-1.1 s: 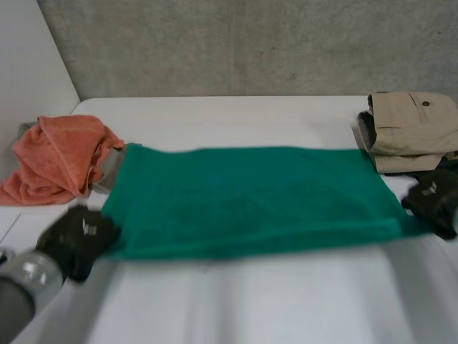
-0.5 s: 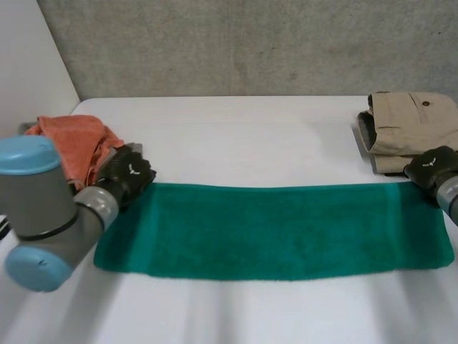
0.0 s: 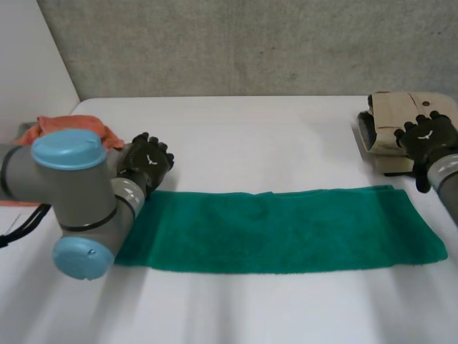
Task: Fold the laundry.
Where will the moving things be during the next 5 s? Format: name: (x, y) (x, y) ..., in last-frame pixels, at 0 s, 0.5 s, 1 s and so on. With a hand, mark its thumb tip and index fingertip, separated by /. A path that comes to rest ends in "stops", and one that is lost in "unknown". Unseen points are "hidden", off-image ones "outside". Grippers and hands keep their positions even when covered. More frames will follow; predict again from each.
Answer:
green towel: (275, 231) (275, 231) (275, 231) (280, 232) (307, 235) (291, 238) (266, 241) (240, 244) (237, 252) stops
left robot hand: (146, 196)/(170, 158) (136, 212)/(165, 154) (135, 210)/(163, 151) (135, 209)/(162, 147) (132, 207)/(159, 142) (135, 204)/(162, 137) (141, 202)/(168, 133) (146, 199)/(173, 128) (178, 199)/(202, 121) (213, 273)/(220, 197) (242, 260)/(270, 186)
right robot hand: (423, 188)/(399, 133) (446, 255)/(416, 208) outside (429, 249)/(404, 203) (417, 194)/(400, 164) (363, 198)/(347, 173) (298, 215)/(282, 193) (233, 233)/(217, 214) (267, 245)/(241, 185) (276, 278)/(245, 214) (270, 292)/(236, 229)

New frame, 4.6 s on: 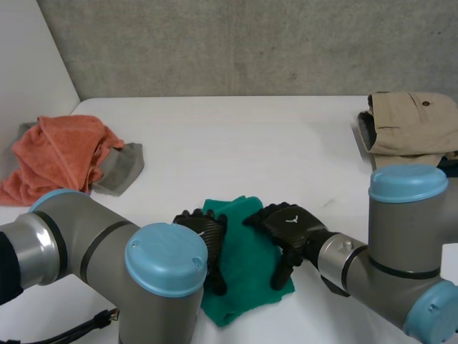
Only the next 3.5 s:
green towel: (236, 254) (236, 254) (234, 251) (244, 229) (332, 171) (421, 113) stops
left robot hand: (220, 291)/(223, 217) (247, 252)/(281, 178) (268, 219)/(329, 146) (264, 209)/(326, 140) (258, 188)/(313, 111) (253, 167)/(299, 82) (170, 144)/(201, 68) (88, 121)/(103, 53)
right robot hand: (276, 285)/(245, 223) (268, 293)/(234, 231) (260, 294)/(226, 236) (269, 259)/(248, 217) (357, 197)/(342, 158) (444, 136)/(437, 99) (395, 153)/(376, 102) (347, 169)/(316, 106)

